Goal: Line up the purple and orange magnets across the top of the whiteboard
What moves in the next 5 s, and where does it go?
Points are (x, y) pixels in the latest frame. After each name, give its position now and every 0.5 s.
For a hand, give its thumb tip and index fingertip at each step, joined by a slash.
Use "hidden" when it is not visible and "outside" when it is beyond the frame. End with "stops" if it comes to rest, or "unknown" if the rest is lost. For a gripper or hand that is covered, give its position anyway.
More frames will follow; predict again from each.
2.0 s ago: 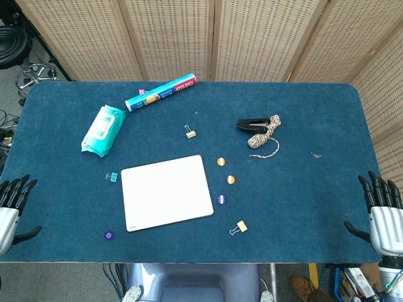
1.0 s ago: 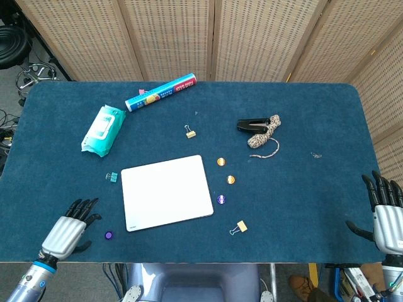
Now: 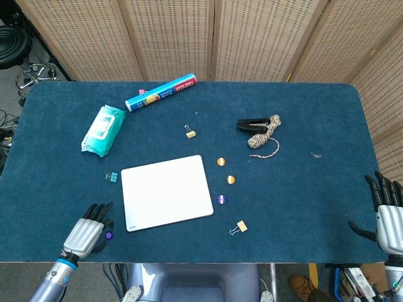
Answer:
purple round magnet: (109, 235) (108, 235) (107, 230) (110, 211) (119, 190) (125, 185) (129, 184) stops
left robot hand: (106, 242)/(112, 227) (107, 240)/(112, 230) (106, 235)/(110, 226) (109, 216)/(113, 207) (119, 196)/(123, 185) (124, 191)/(129, 179) (122, 191)/(127, 165) (94, 200)/(94, 161) (61, 207)/(55, 165) (56, 205)/(48, 163) (53, 204)/(45, 161)
right robot hand: (349, 221)/(366, 176) (350, 221)/(367, 175) (350, 221)/(367, 175) (350, 221)/(366, 176) (349, 221)/(366, 175) (350, 220)/(367, 175) (346, 220)/(361, 174) (327, 212)/(333, 167) (294, 195)/(290, 157) (257, 181)/(251, 157) (237, 170)/(231, 155)

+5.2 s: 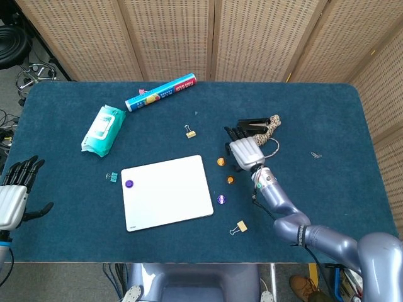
orange round magnet: (221, 162) (221, 162) (221, 162) (221, 162) (220, 161) (212, 164) (189, 174) (164, 182) (157, 181) stops
right robot hand: (234, 167)/(228, 154) (226, 166)/(223, 156) (223, 166)/(221, 157) (222, 165)/(220, 158) (222, 165)/(219, 157) (214, 168)/(210, 160) (191, 179)/(186, 169) (166, 187)/(161, 178) (159, 185)/(155, 176) stops

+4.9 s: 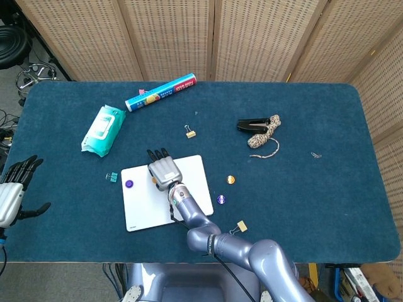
left robot hand: (50, 203)/(43, 160) (51, 204)/(44, 160) (53, 206)/(47, 162) (56, 209)/(53, 165) (59, 211)/(57, 168) stops
right robot hand: (157, 184)/(153, 176) (156, 184)/(150, 173) (164, 182)/(156, 170) (197, 187)/(187, 171) (221, 195)/(212, 179) (225, 200)/(218, 186) (225, 202)/(221, 191) (224, 204)/(221, 194) (224, 204)/(220, 196) (223, 205)/(219, 198) (220, 202)/(216, 193)

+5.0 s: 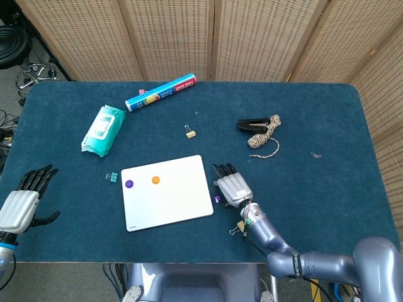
purple round magnet: (217, 198) (196, 182) (180, 175) stops
right robot hand: (220, 202)/(216, 193) (200, 186)/(196, 176) (184, 179)/(181, 169) (182, 178)/(178, 169) (182, 179)/(178, 169) (183, 180)/(180, 170) (183, 179)/(180, 170) (184, 177)/(180, 169) (187, 175)/(183, 168) (211, 178)/(203, 163) (234, 182)/(227, 167)

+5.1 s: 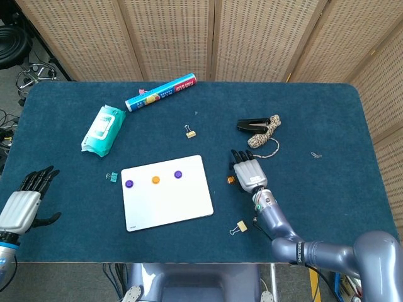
orange round magnet: (230, 180) (230, 180) (230, 180) (230, 180) (230, 181) (227, 178) (213, 174) (196, 171) stops
right robot hand: (239, 182)/(231, 169) (236, 183)/(230, 174) (234, 184)/(229, 175) (232, 184)/(229, 176) (232, 184)/(229, 176) (229, 182)/(225, 174) (216, 178)/(211, 170) (198, 176)/(193, 166) stops

